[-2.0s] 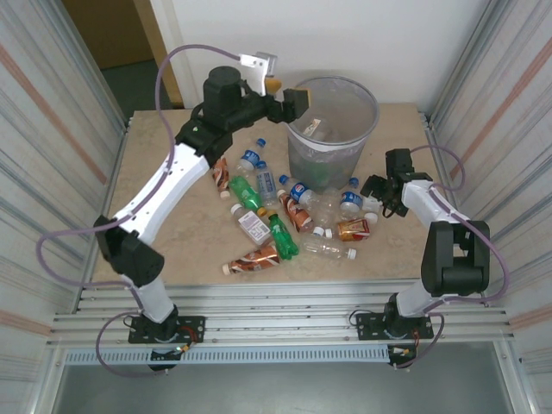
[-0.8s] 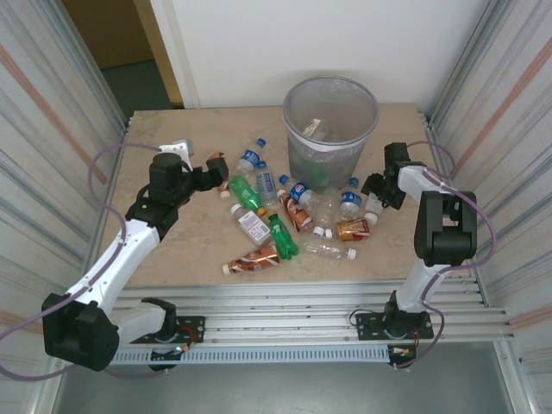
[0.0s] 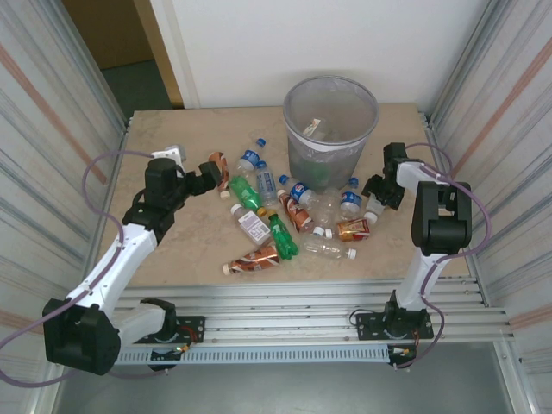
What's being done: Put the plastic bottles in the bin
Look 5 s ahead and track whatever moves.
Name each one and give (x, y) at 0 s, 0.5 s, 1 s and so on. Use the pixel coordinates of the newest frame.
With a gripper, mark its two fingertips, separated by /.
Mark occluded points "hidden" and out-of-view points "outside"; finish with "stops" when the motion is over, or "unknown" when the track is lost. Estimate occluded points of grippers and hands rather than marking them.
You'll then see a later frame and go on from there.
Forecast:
small clear bottle with white cap: (376, 201) (391, 191) (409, 130) (370, 88) (336, 96) (329, 117) (329, 135) stops
robot's left gripper: (185, 173)/(213, 166) (184, 174)/(211, 166) (183, 178)/(210, 169) (186, 179)/(212, 169) (183, 180)/(209, 171) (183, 180)/(209, 171) (183, 182)/(209, 173) (189, 186)/(214, 176) (200, 167)/(225, 160) (203, 165)/(225, 159) (205, 170)/(226, 166)
robot's right gripper: (368, 195)/(386, 203) (384, 185)/(401, 194) (408, 124)/(429, 133) (361, 77)/(382, 81) (322, 94)/(342, 94) (312, 112)/(336, 110) (312, 111)/(338, 109) (332, 106)/(366, 105) (366, 146)/(401, 151) (381, 176)/(414, 187) (383, 176)/(416, 188)

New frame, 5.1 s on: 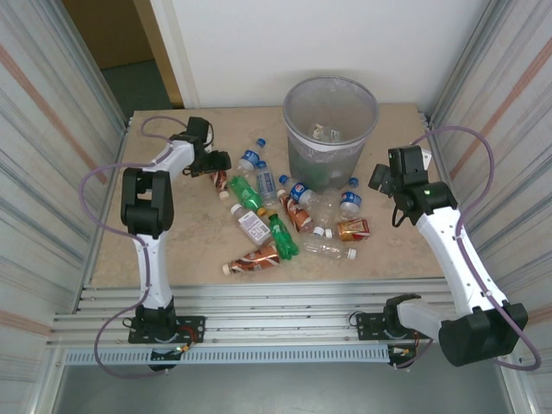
brown coffee bottle: (218, 175) (213, 176) (211, 174) (230, 155) (258, 151) (262, 150) (277, 139) (318, 101) (348, 97) (347, 120) (346, 134)
robot's left gripper: (205, 171)/(225, 167) (205, 171)/(220, 169) (201, 167)/(215, 164) (226, 146)/(237, 141) (258, 143)/(266, 139) (259, 143)/(267, 138) (241, 138)/(255, 132) (199, 150)/(223, 147) (189, 154)/(215, 150) (187, 154)/(213, 150) (191, 165)/(218, 161)
robot's right gripper: (383, 176)/(416, 188) (383, 176)/(416, 188) (368, 173)/(401, 183) (309, 164)/(337, 165) (259, 164)/(279, 160) (259, 165)/(267, 163) (266, 153)/(276, 151) (319, 112)/(330, 112) (340, 108)/(351, 109) (335, 112)/(357, 112) (340, 109)/(365, 109)

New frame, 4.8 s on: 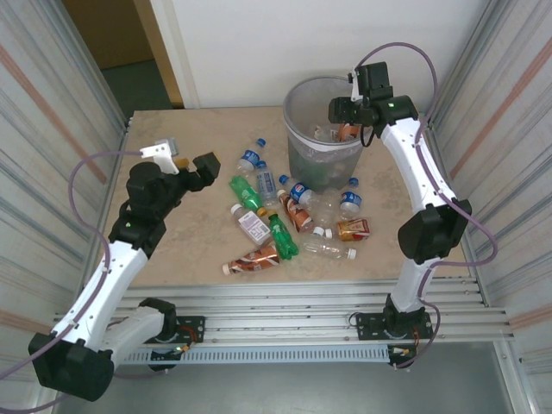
brown coffee bottle: (253, 260) (253, 260) (253, 260) (253, 260) (252, 260) (251, 259) (252, 252) (259, 217) (270, 166) (295, 113) (315, 93)
robot's left gripper: (188, 160)/(214, 154) (205, 178)/(231, 182) (244, 219)/(265, 241) (246, 244)/(261, 268) (247, 247)/(260, 269) (250, 251)/(260, 268) (251, 251)/(259, 265) (255, 228)/(264, 243) (266, 162)/(280, 175) (285, 110)/(299, 118) (315, 84)/(327, 85)
robot's right gripper: (336, 111)/(359, 111) (349, 116)/(379, 117) (364, 138)/(399, 142) (374, 144)/(409, 151) (373, 144)/(407, 151) (373, 145)/(407, 152) (373, 146)/(407, 153) (375, 149)/(409, 158) (376, 157)/(409, 166) (376, 169)/(408, 180) (378, 174)/(410, 185)

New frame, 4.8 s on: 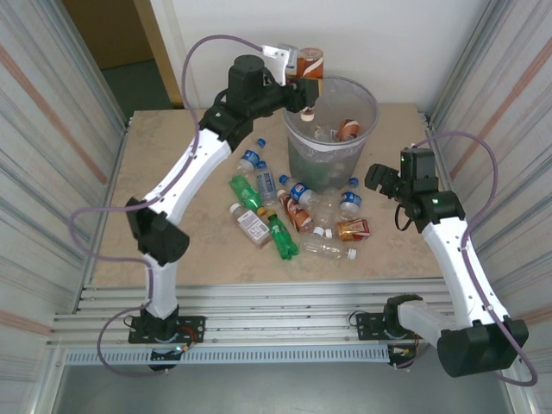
brown coffee bottle: (310, 82) (324, 110) (338, 137) (330, 154) (329, 155) (329, 155) (329, 155) (329, 155) (329, 155) (329, 155) hidden
green bottle with yellow cap: (282, 236) (282, 236) (282, 236) (282, 236) (282, 236) (282, 236) (282, 236) (282, 236) (282, 236) (283, 227) (294, 177)
robot's left gripper: (306, 80)/(319, 83) (321, 101)/(332, 101) (320, 103)/(338, 102) (307, 95)/(330, 97) (264, 108)/(291, 112) (204, 154)/(232, 149) (179, 184)/(204, 170) stops
robot's right gripper: (376, 174)/(408, 185) (379, 174)/(411, 186) (379, 174)/(410, 186) (378, 176)/(410, 188) (366, 181)/(397, 191) (318, 204)/(348, 204) (277, 229)/(303, 222) (270, 240)/(290, 232) (272, 242)/(287, 236) (274, 241)/(283, 237) (271, 205)/(280, 202)

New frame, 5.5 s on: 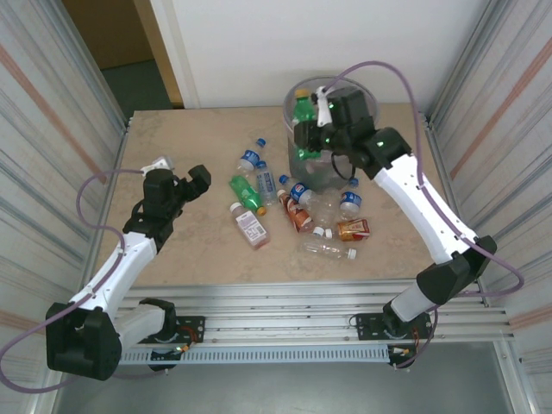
green bottle with yellow cap: (305, 126) (329, 89) (319, 97) (315, 115) (310, 135) (307, 147) stops
square bottle with white and pink label: (249, 226) (249, 226) (249, 226) (249, 226) (249, 226) (249, 226) (249, 226) (249, 226) (249, 224) (241, 224) (234, 224)
robot's left gripper: (178, 184)/(202, 171) (176, 181)/(200, 167) (175, 177)/(200, 164) (178, 176)/(203, 164) (192, 181)/(216, 171) (214, 200)/(242, 193) (229, 222)/(257, 218) (238, 222)/(266, 219) (232, 225)/(261, 223) (222, 235)/(251, 234) (221, 231)/(246, 229)
robot's right gripper: (298, 131)/(309, 130) (321, 93)/(331, 94) (312, 100)/(321, 102) (309, 108)/(320, 110) (303, 103)/(319, 107) (313, 108)/(340, 111) (342, 148)/(375, 151) (358, 162)/(392, 168) (357, 172)/(390, 179) (351, 180)/(384, 185) (353, 188)/(387, 194)

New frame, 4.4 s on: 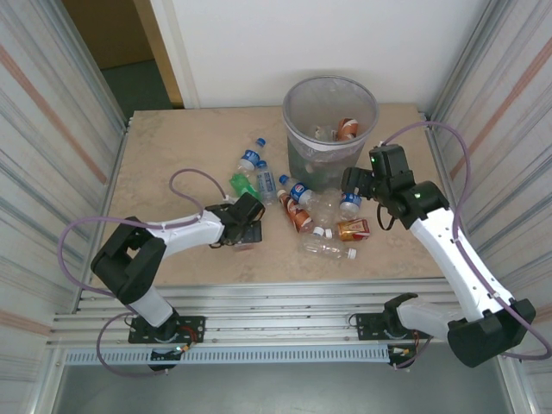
square bottle with white and pink label: (242, 224) (235, 224) (233, 210) (239, 176) (257, 155) (283, 143) (310, 131) (320, 127) stops
robot's left gripper: (224, 233)/(253, 232) (220, 231)/(246, 229) (218, 232)/(237, 231) (217, 198)/(237, 197) (259, 129)/(279, 131) (307, 97)/(325, 101) (317, 106)/(338, 111) (311, 98)/(339, 105) (280, 76)/(311, 88) (225, 112)/(258, 118) (184, 150)/(215, 147)
robot's right gripper: (351, 178)/(385, 183) (352, 185)/(386, 191) (353, 192)/(386, 198) (356, 197)/(389, 204) (360, 196)/(393, 205) (357, 197)/(391, 206) (358, 197)/(391, 206) (359, 202)/(392, 212) (360, 212)/(392, 222) (361, 220)/(393, 232) (360, 227)/(391, 238)

